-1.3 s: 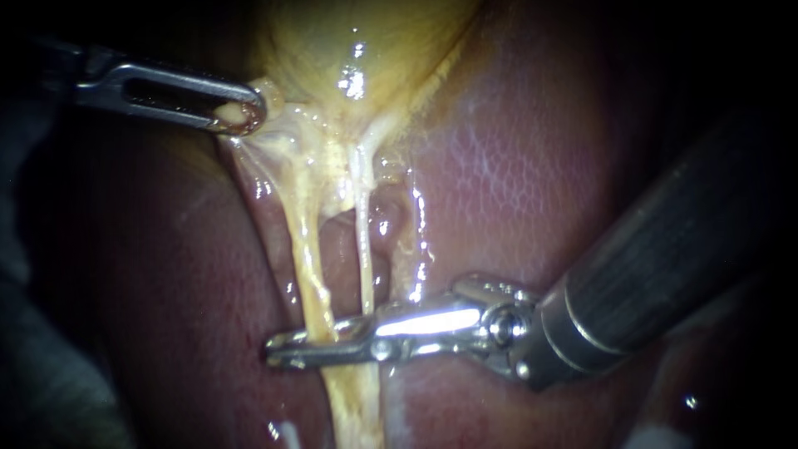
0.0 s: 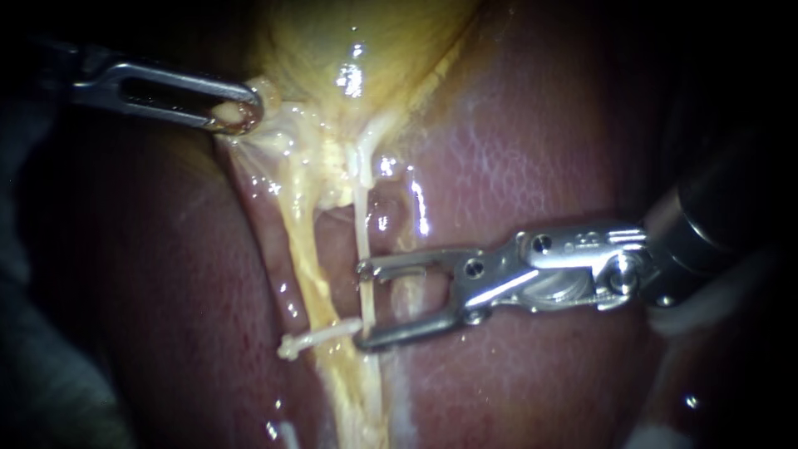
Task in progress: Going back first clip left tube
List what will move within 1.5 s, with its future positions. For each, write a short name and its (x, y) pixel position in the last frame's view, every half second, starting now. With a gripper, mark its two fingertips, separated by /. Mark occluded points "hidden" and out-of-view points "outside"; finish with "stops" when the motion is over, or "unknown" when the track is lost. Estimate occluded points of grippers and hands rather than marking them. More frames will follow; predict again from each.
white surgical clip: (318, 338) (317, 338) (321, 341) (342, 350)
yellow gallbladder with tubes: (348, 112) (347, 112) (351, 114) (370, 120)
left gripper: (262, 107)/(256, 120) (261, 107)/(255, 120) (268, 112)/(262, 125) (299, 131)/(292, 145)
right gripper: (360, 268)/(358, 343) (423, 238)/(422, 317) (478, 213)/(478, 296) (494, 212)/(493, 296)

